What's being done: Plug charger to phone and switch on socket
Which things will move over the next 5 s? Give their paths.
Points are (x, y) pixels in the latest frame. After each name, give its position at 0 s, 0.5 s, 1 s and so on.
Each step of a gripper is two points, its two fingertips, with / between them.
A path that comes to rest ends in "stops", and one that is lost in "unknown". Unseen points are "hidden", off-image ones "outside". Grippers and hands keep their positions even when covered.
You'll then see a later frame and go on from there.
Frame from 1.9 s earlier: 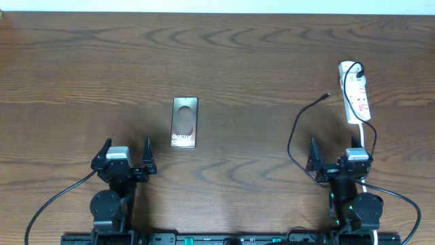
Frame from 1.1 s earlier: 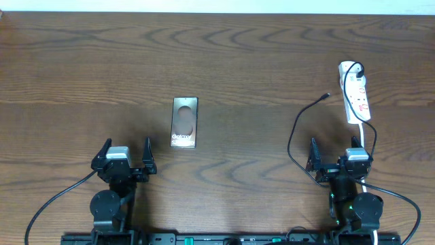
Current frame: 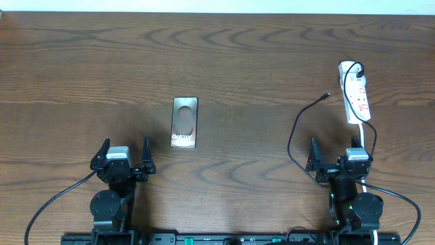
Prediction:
robot's left gripper: (110, 139)/(146, 139) (119, 138)/(153, 140) (125, 132)/(159, 135) (140, 104)/(174, 106) (153, 97)/(185, 98) (163, 108)/(192, 110) (172, 115)/(199, 118) (172, 115)/(200, 118) (173, 116)/(200, 120) (172, 120)/(198, 124) (175, 120)/(194, 123)

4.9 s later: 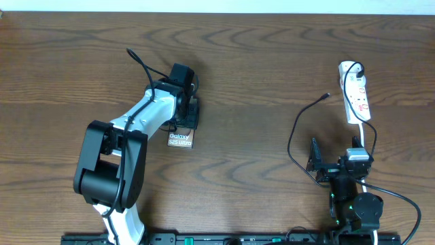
Galaxy smartphone: (183, 122) (186, 125) (196, 126) (206, 126) (219, 119) (232, 109) (237, 101) (239, 95) stops
robot's left gripper: (175, 120)/(194, 123) (178, 121)/(197, 124) (188, 124)/(207, 126) (196, 126)/(214, 127) (215, 117)/(228, 116) (230, 112)/(236, 110) (236, 99)/(240, 93) (237, 98)/(241, 86) stops

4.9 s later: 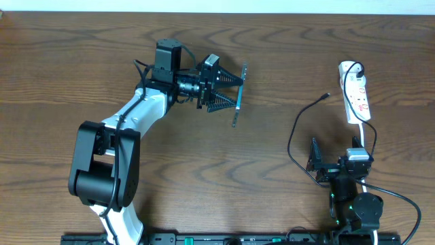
Galaxy smartphone: (240, 95) (240, 95) (240, 95) (240, 92) (240, 86) stops
robot's left gripper: (237, 100)/(241, 84) (237, 100)/(241, 84) (237, 100)/(241, 84) (237, 98)/(241, 82) (237, 91)/(241, 77) stops
robot's right gripper: (314, 139)/(351, 138) (314, 139)/(351, 138) (314, 139)/(351, 138) (314, 139)/(351, 138) (314, 139)/(351, 138) (314, 139)/(351, 138) (314, 139)/(351, 138) (309, 138)/(328, 141) (308, 143)/(333, 145) (326, 150)/(362, 158) (308, 131)/(340, 139)

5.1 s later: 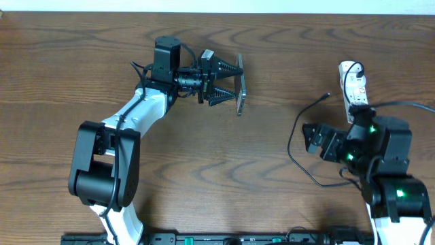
Galaxy smartphone: (241, 85) (241, 85) (241, 85) (241, 85) (240, 85) (240, 85) (240, 84) (245, 81) (271, 85) (324, 116) (283, 116)
robot's left gripper: (236, 91)/(241, 73) (236, 91)/(241, 73) (236, 91)/(241, 73) (236, 91)/(241, 73) (236, 91)/(241, 73) (236, 91)/(241, 73) (236, 91)/(241, 73) (236, 91)/(241, 70) (212, 56)/(212, 42) (167, 44)/(164, 40) (167, 55)/(166, 76)
robot's right gripper: (304, 126)/(335, 134) (265, 116)/(292, 109) (234, 114)/(266, 102) (223, 100)/(255, 98) (229, 96)/(252, 95) (233, 96)/(244, 96) (240, 95)/(240, 95) (241, 95)/(241, 95) (268, 95)/(268, 95) (344, 150)/(344, 150) (277, 120)/(277, 120)

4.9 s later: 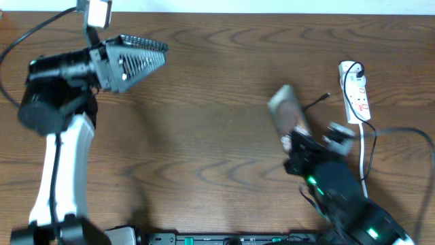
Galaxy smartphone: (290, 119) (254, 101) (275, 92) (288, 66) (257, 80) (238, 80) (220, 80) (213, 83) (212, 82) (210, 82) (188, 87)
robot's left gripper: (166, 49)/(165, 64) (158, 37)/(153, 35) (175, 79)/(200, 65) (128, 112)/(164, 101) (150, 106)/(181, 104) (187, 104)/(204, 96) (210, 91)/(222, 81) (209, 86)/(215, 75) (211, 80)/(212, 78) (212, 79)/(212, 78) (174, 87)/(175, 87)
robot's right gripper: (290, 130)/(290, 130) (263, 107)/(263, 107) (285, 102)/(285, 102) (299, 82)/(299, 82) (273, 96)/(273, 96) (250, 98)/(250, 98) (234, 95)/(234, 95) (226, 100)/(226, 100) (225, 97)/(225, 97) (222, 99)/(217, 106) (211, 115)/(215, 126)

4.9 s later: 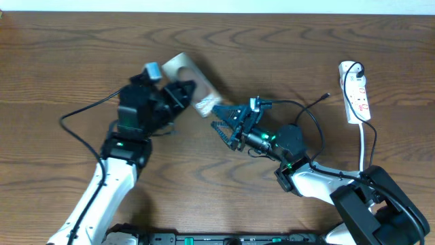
Galaxy smartphone: (192, 84) (171, 99) (180, 113) (194, 111) (205, 110) stops
robot's left gripper: (189, 84)/(189, 84) (173, 99)/(173, 98) (182, 110)/(183, 109) (203, 105)/(203, 104) stops
robot's right gripper: (213, 109)/(213, 124) (227, 115)/(244, 117) (270, 111)/(300, 122) (280, 113)/(311, 126) (283, 113)/(314, 126) (288, 116)/(318, 129) (299, 109)/(327, 123) (305, 100)/(324, 113) (318, 90)/(332, 106) (313, 75)/(329, 88) (299, 86)/(324, 94)

